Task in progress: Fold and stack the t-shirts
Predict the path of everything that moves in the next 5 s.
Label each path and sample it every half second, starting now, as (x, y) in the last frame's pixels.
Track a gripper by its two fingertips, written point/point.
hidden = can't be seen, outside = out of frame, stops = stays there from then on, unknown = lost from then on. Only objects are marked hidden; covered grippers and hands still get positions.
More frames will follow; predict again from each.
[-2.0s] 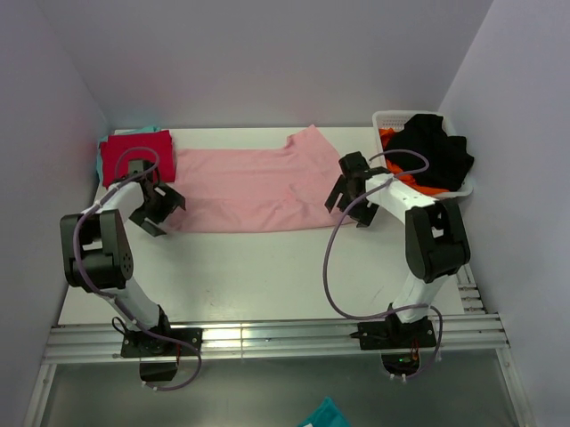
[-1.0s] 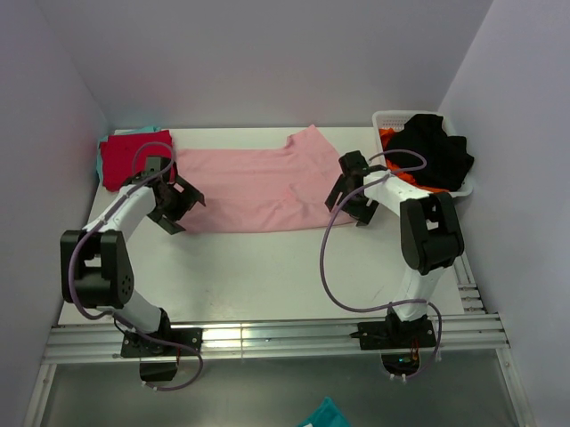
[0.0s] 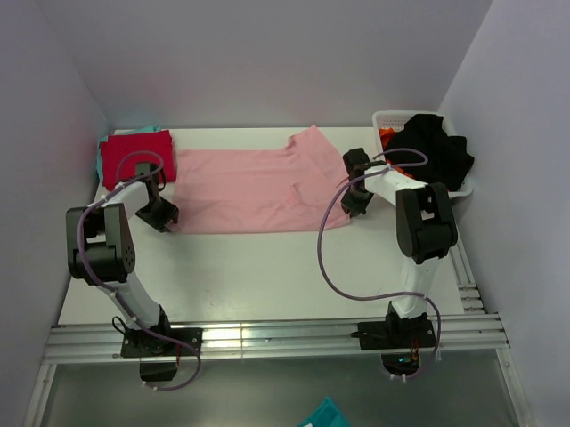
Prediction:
pink t-shirt: (263, 189) (266, 199) (271, 216) (274, 232) (277, 243) stops
robot's left gripper: (168, 230)/(175, 222) (172, 228)/(172, 228) (170, 248)/(170, 248) (169, 269)/(173, 264) (154, 232)/(173, 203) (167, 177)/(184, 155) (165, 180)/(180, 160) (164, 183)/(180, 163) (165, 194)/(181, 174) (166, 198)/(181, 182) (178, 203)/(191, 190)
robot's right gripper: (349, 215)/(351, 216) (353, 220)/(353, 220) (365, 242)/(365, 242) (372, 259)/(373, 259) (361, 212)/(386, 230) (318, 141)/(339, 154) (322, 157)/(342, 169) (322, 169)/(335, 176) (328, 174)/(328, 174) stops

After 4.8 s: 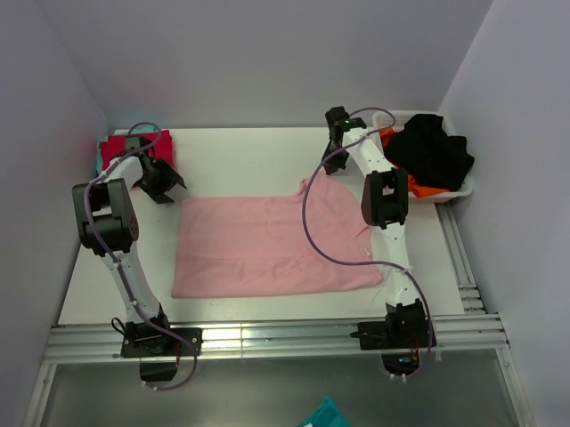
pink t-shirt: (277, 243) (277, 243) (277, 243) (277, 241) (275, 238) (272, 241) (273, 249) (274, 256) (274, 256) (272, 256) (255, 237)
robot's left gripper: (173, 201)/(186, 188) (183, 202)/(192, 194) (189, 199)/(189, 199) (188, 198)/(188, 198) (184, 188)/(184, 188) (179, 192)/(179, 192) (173, 213)/(173, 213) (151, 249)/(176, 227) (157, 249)/(181, 227) (168, 235)/(193, 215) (173, 220)/(198, 203)
robot's right gripper: (328, 175)/(328, 175) (328, 175)/(328, 175) (329, 175)/(329, 175) (334, 172)/(334, 172) (342, 167)/(342, 167) (354, 178)/(354, 178) (359, 223)/(359, 223) (353, 249)/(380, 265) (351, 260)/(376, 277) (342, 260)/(365, 272) (333, 234)/(333, 234)

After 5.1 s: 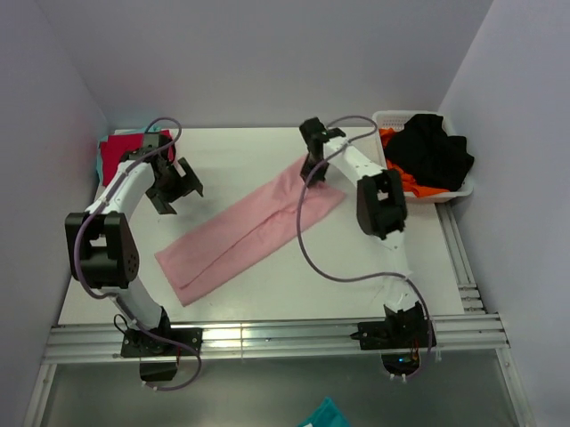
pink t-shirt: (249, 230) (247, 212) (247, 212) (247, 212) (256, 212) (277, 212) (294, 212) stops
robot's left gripper: (177, 212)/(201, 196) (173, 184)/(197, 168) (168, 204)/(192, 187) (176, 234)/(200, 218) (224, 251)/(249, 237) (272, 251)/(299, 237) (265, 255)/(294, 244) (268, 292)/(299, 283) (267, 292)/(297, 280) (265, 295)/(293, 285) (281, 289)/(281, 289)
robot's right gripper: (309, 188)/(309, 188) (273, 122)/(291, 137) (270, 158)/(295, 169) (268, 236)/(296, 241) (314, 248)/(342, 260) (345, 264)/(372, 278) (353, 272)/(379, 286) (336, 275)/(362, 285) (323, 271)/(348, 279) (329, 280)/(344, 285) (333, 280)/(333, 280)

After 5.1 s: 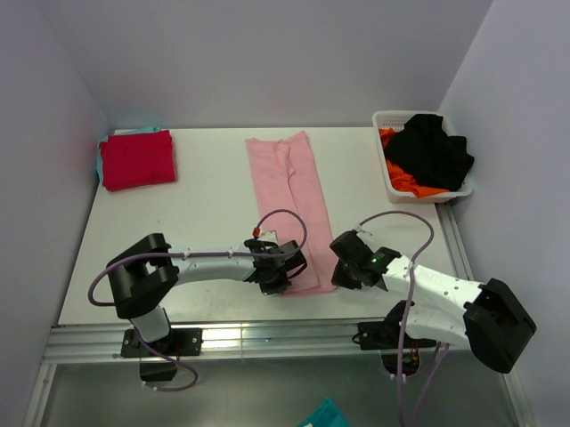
pink t-shirt: (294, 212) (295, 225) (292, 218) (286, 207) (280, 198) (280, 198) (280, 197) (280, 197) (281, 197) (288, 206) (289, 221)
robot's left gripper: (280, 290)/(280, 290) (277, 301)/(277, 301) (262, 252)/(262, 252) (257, 208)/(257, 208) (233, 197)/(255, 181) (229, 195)/(251, 179) (236, 237)/(261, 222) (239, 240)/(263, 225) (255, 233)/(256, 233) (257, 237)/(257, 237) (261, 248)/(261, 248)
robot's right gripper: (334, 282)/(334, 282) (345, 283)/(345, 283) (335, 248)/(335, 248) (320, 207)/(320, 207) (302, 180)/(325, 186) (317, 201)/(339, 208) (311, 218)/(333, 225) (304, 227)/(325, 234) (311, 232)/(311, 232) (321, 239)/(321, 239) (335, 250)/(335, 250)

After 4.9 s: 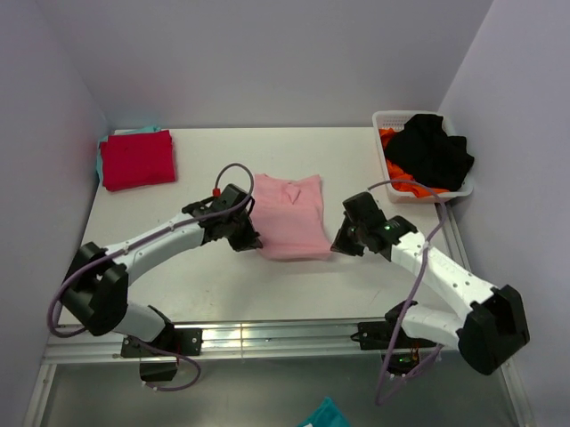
pink t-shirt: (289, 219) (287, 234) (282, 223) (276, 196) (275, 181) (276, 203) (276, 231) (271, 225) stops
robot's left gripper: (260, 244)/(260, 244) (260, 250)/(260, 250) (253, 221)/(253, 221) (258, 185)/(258, 185) (247, 176)/(247, 176) (239, 200)/(239, 200) (239, 233)/(239, 233) (240, 221)/(242, 219) (217, 191)/(234, 172) (214, 194)/(232, 177) (246, 189)/(257, 179)
robot's right gripper: (333, 247)/(333, 247) (340, 255)/(340, 255) (322, 215)/(322, 215) (309, 183)/(309, 183) (310, 166)/(310, 166) (319, 203)/(319, 203) (332, 225)/(332, 225) (315, 199)/(315, 199) (304, 171)/(329, 180) (315, 168)/(315, 168) (275, 213)/(275, 213)

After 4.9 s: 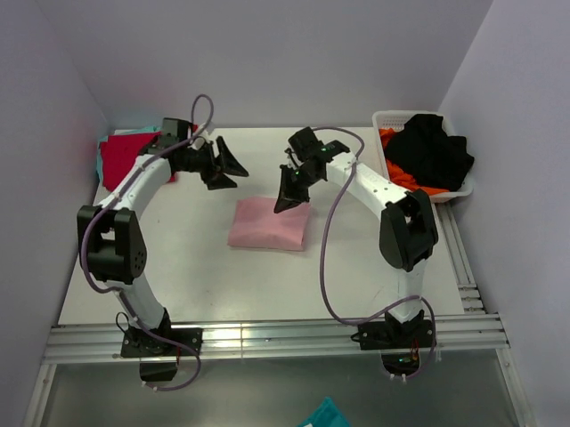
pink t-shirt: (270, 224) (270, 224) (269, 224) (270, 222) (271, 220) (263, 211) (258, 206) (258, 206) (258, 206) (263, 208) (259, 187)
robot's left gripper: (237, 185)/(248, 174) (274, 208)/(281, 201) (271, 233)/(278, 228) (267, 244)/(273, 240) (261, 251)/(265, 248) (253, 224)/(268, 211) (242, 174)/(253, 162) (216, 200)/(229, 185) (218, 199)/(230, 185) (239, 200)/(241, 198) (237, 173)/(237, 173)
robot's right gripper: (276, 210)/(276, 210) (278, 241)/(278, 241) (275, 242)/(275, 242) (279, 246)/(279, 246) (306, 241)/(306, 241) (311, 237)/(311, 237) (313, 236)/(313, 236) (316, 237)/(316, 237) (316, 236)/(316, 236) stops

